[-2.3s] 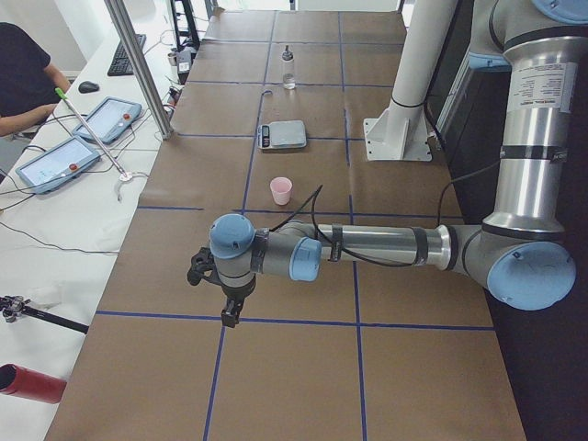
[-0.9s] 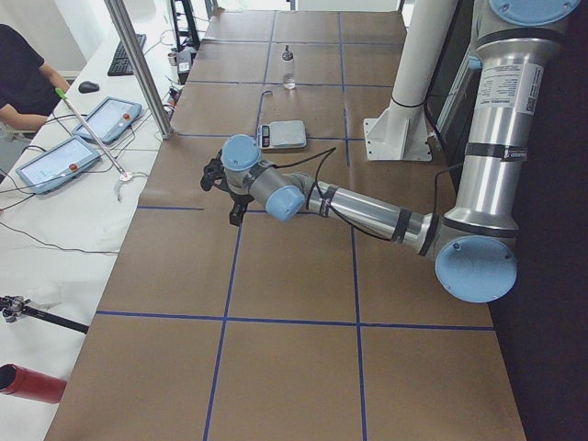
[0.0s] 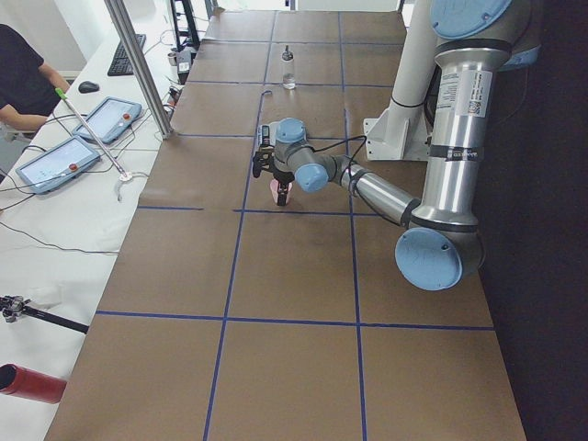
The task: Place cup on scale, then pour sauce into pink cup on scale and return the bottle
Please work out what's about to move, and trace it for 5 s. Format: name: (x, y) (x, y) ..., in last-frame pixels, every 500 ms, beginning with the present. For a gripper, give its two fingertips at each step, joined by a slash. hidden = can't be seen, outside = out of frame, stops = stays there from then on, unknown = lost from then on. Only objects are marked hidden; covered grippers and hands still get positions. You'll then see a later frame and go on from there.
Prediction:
pink cup: (281, 190) (281, 190) (281, 190) (282, 190) (281, 181) (278, 144) (283, 117) (287, 120) stops
robot's left gripper: (281, 205)/(283, 184) (278, 205)/(280, 185) (280, 206)/(282, 188) (282, 200)/(282, 197) (280, 183)/(280, 183) (274, 146)/(274, 146) (285, 122)/(285, 122) (289, 124)/(289, 123) (291, 127)/(291, 126) (289, 128)/(287, 117) (279, 119)/(277, 101)

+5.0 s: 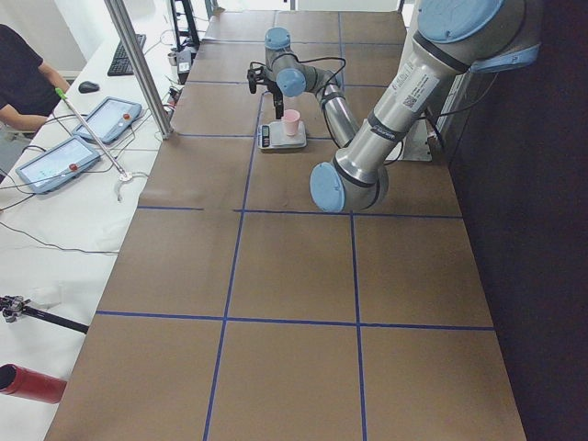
robot's left gripper: (279, 119)/(277, 101) (261, 124)/(261, 104) (238, 150)/(244, 129) (226, 178)/(237, 158) (226, 186)/(237, 165) (222, 196)/(236, 176) (217, 204)/(232, 184) (216, 204)/(231, 185) (216, 203)/(231, 184) (217, 205)/(232, 185) (216, 213)/(232, 193)
robot's right gripper: (286, 2)/outside outside (303, 20)/(306, 14) (305, 45)/(308, 37) (296, 57)/(299, 48) (291, 64)/(294, 53) (289, 72)/(292, 61) (287, 76)/(290, 64) (284, 74)/(285, 65) (281, 67)/(281, 57) (279, 70)/(275, 58)

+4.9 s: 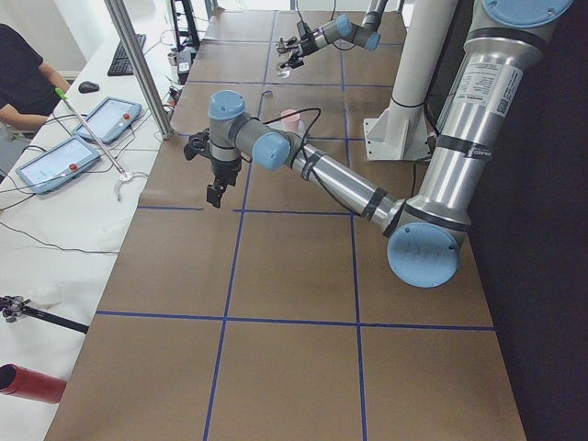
clear glass sauce bottle: (283, 59) (280, 61) (278, 63) (276, 66) (273, 68) (274, 69) (278, 69) (282, 70) (283, 73) stops
robot's left gripper: (217, 209)/(232, 189) (202, 240)/(223, 220) (203, 261)/(225, 239) (204, 270)/(226, 249) (202, 280)/(224, 258) (200, 290)/(221, 267) (200, 292)/(222, 269) (199, 291)/(221, 267) (197, 288)/(219, 265) (196, 284)/(218, 262) (195, 283)/(218, 260)
robot's right gripper: (280, 69)/(277, 57) (275, 70)/(271, 55) (274, 72)/(271, 57) (271, 76)/(269, 63) (270, 76)/(267, 65) (270, 71)/(268, 63) (276, 73)/(275, 65) (279, 73)/(278, 64) (280, 78)/(278, 66) (281, 83)/(278, 70) (281, 87)/(277, 72)

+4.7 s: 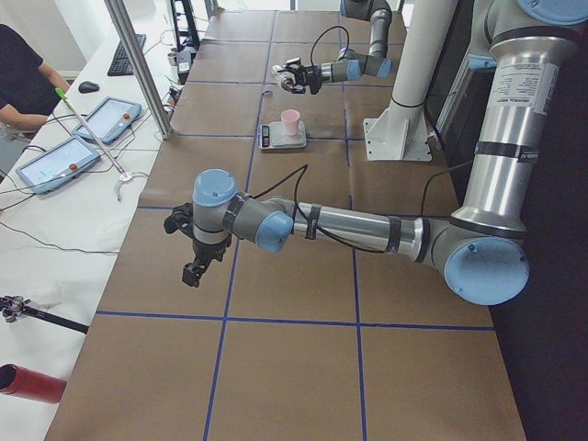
clear glass sauce bottle: (285, 78) (281, 74) (281, 66) (283, 56) (283, 59) (283, 63) (282, 65) stops
robot's left gripper: (196, 284)/(218, 261) (195, 281)/(217, 259) (193, 275)/(216, 253) (192, 268)/(215, 247) stops
robot's right gripper: (281, 86)/(278, 72) (279, 85)/(276, 70) (280, 70)/(279, 59) (280, 61)/(282, 53) (279, 66)/(282, 59) (279, 69)/(281, 62) (278, 71)/(281, 65) (279, 72)/(281, 65) (280, 74)/(283, 65) (286, 78)/(289, 68) (297, 71)/(298, 58)

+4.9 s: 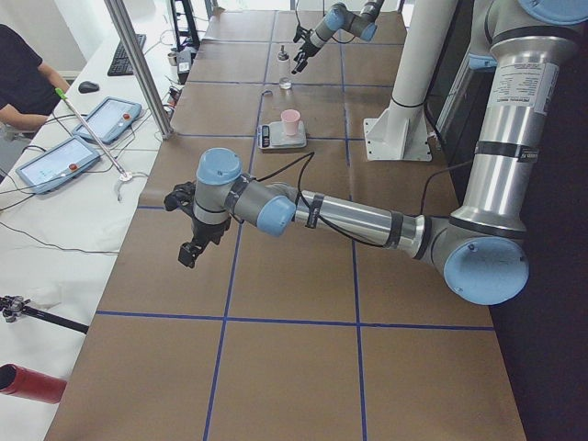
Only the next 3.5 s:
robot's left gripper: (191, 265)/(215, 244) (191, 265)/(215, 244) (196, 272)/(220, 251) (204, 283)/(228, 262) (221, 302)/(241, 278) (238, 326)/(254, 297) (248, 333)/(264, 302) (248, 333)/(263, 302)
robot's right gripper: (294, 73)/(296, 61) (303, 55)/(303, 42) (304, 23)/(301, 14) (298, 3)/outside (296, 6)/outside (295, 11)/(291, 4) stops

